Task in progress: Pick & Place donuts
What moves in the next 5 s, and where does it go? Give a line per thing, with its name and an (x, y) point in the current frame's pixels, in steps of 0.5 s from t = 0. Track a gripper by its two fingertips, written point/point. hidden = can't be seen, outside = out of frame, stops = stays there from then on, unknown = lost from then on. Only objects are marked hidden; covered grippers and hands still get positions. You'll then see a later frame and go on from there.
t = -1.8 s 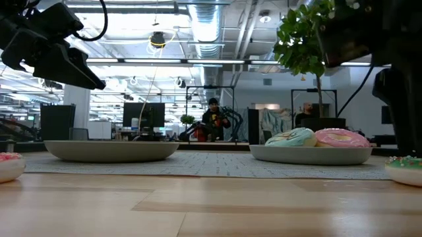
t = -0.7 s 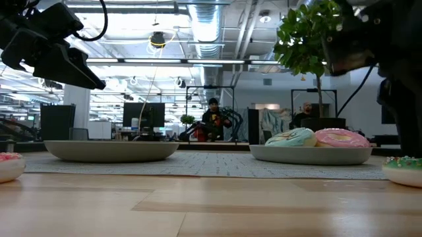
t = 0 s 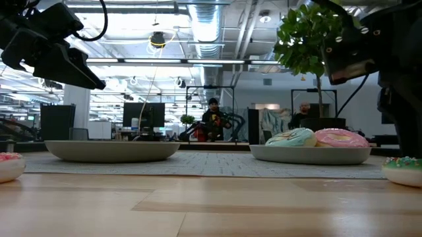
green sprinkled donut: (410, 171) (410, 171) (404, 168) (398, 107) (339, 85) (266, 75) (215, 59) (182, 58) (150, 60) (135, 61) (136, 61)
robot's left gripper: (105, 86)/(97, 86) (105, 86)/(97, 86) (105, 86)/(97, 86) (106, 85)/(98, 84) (113, 48)/(96, 36) (114, 46)/(96, 34) (114, 46)/(96, 35) (117, 44)/(102, 31) (123, 45)/(110, 32) (127, 59)/(122, 51) (126, 63)/(125, 51)
robot's right gripper: outside/(418, 181) outside/(419, 181) outside/(420, 182) outside/(419, 128) (332, 64)/(322, 77) (258, 80)/(258, 87) (206, 61)/(209, 68) (183, 48)/(188, 54) (141, 67)/(148, 64) (131, 70)/(138, 65) (130, 69)/(137, 64)

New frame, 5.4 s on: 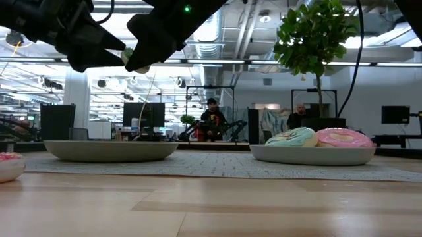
green sprinkled donut: (135, 61) (135, 60) (133, 58) (131, 55) (128, 52) (128, 55) (128, 57) (128, 60) (126, 77) (123, 103) (133, 126)
robot's left gripper: (126, 62)/(126, 47) (126, 64)/(128, 43) (124, 66)/(129, 41) (124, 67)/(130, 40) (130, 69)/(137, 42) (132, 64)/(136, 49) (133, 60)/(135, 53) (133, 60)/(135, 54) (131, 66)/(133, 60) (129, 100)/(132, 95) (138, 123)/(142, 119)
robot's right gripper: (129, 68)/(137, 63) (129, 67)/(136, 63) (128, 65)/(135, 61) (124, 61)/(132, 57) (121, 57)/(130, 53) (123, 59)/(131, 55) (123, 59)/(131, 56) (118, 60)/(130, 56) (145, 92)/(154, 83) (162, 105)/(169, 95) (171, 109)/(176, 99)

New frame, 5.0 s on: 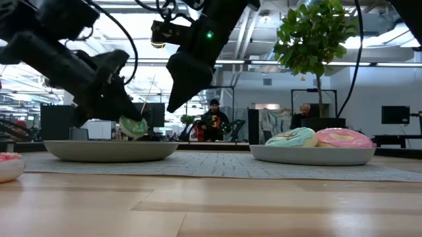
green sprinkled donut: (133, 126) (135, 130) (136, 131) (135, 134) (134, 137) (131, 140) (128, 142) (128, 144) stops
robot's left gripper: (138, 123)/(142, 119) (141, 128)/(144, 125) (141, 128)/(145, 125) (139, 131)/(142, 129) (138, 132)/(142, 129) (138, 132)/(143, 129) (136, 135)/(141, 133) (142, 122)/(147, 123) (122, 129)/(127, 131) (121, 129)/(127, 132) (128, 127)/(133, 129)
robot's right gripper: (171, 109)/(176, 99) (171, 110)/(177, 100) (171, 110)/(177, 100) (171, 110)/(177, 100) (170, 110)/(176, 99) (170, 109)/(176, 99) (170, 109)/(176, 99) (170, 109)/(176, 99) (178, 114)/(182, 103) (194, 114)/(197, 104) (238, 97)/(240, 92)

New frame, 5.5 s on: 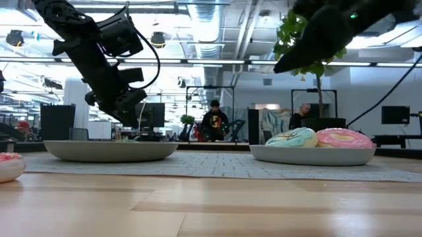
robot's left gripper: (131, 126)/(137, 127) (131, 126)/(137, 127) (135, 124)/(141, 125) (143, 126)/(148, 126) (155, 121)/(159, 120) (160, 116)/(163, 114) (140, 113)/(143, 111) (129, 109)/(131, 106) (125, 112)/(126, 110) stops
robot's right gripper: (276, 69)/(274, 72) (300, 70)/(297, 74) (300, 73)/(300, 79) (300, 93)/(300, 94) (298, 99)/(298, 98) (295, 96)/(300, 93) (280, 82)/(290, 81) (281, 102)/(292, 98) (288, 128)/(301, 123) (291, 137)/(303, 132) (290, 137)/(302, 132)

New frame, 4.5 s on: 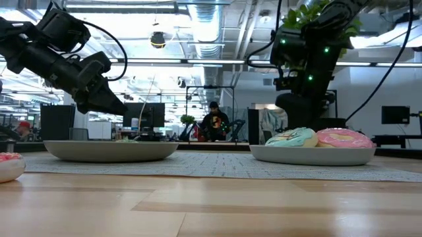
robot's right gripper: (291, 137)/(303, 132) (290, 137)/(302, 132) (282, 135)/(294, 131) (286, 138)/(299, 136) (289, 153)/(303, 150) (284, 152)/(298, 150) (284, 152)/(298, 150) (288, 153)/(301, 150) (291, 152)/(298, 151) stops

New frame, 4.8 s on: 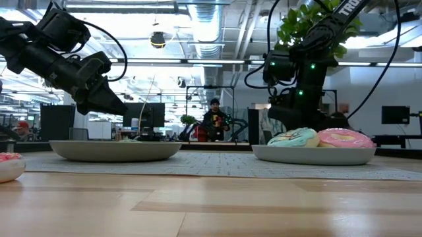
white donut with dark icing: hidden hidden hidden (256, 102) (233, 69) (222, 44) (202, 40) (163, 58) (151, 52) (151, 56) (151, 59)
robot's left gripper: (125, 112)/(127, 109) (125, 112)/(127, 109) (125, 112)/(127, 109) (128, 107)/(130, 103) (132, 100)/(132, 93) (139, 67)/(136, 56) (139, 50)/(135, 39) (137, 52)/(132, 41) (140, 58)/(135, 41) (141, 57)/(137, 39) (145, 64)/(142, 45)
robot's right gripper: (292, 152)/(297, 151) (294, 152)/(296, 152) (288, 140)/(289, 139) (269, 112)/(270, 112) (233, 72)/(234, 73) (223, 47)/(223, 47) (202, 42)/(202, 43) (163, 55)/(164, 55) (157, 50)/(158, 50) (159, 50)/(159, 50) (154, 68)/(155, 68)

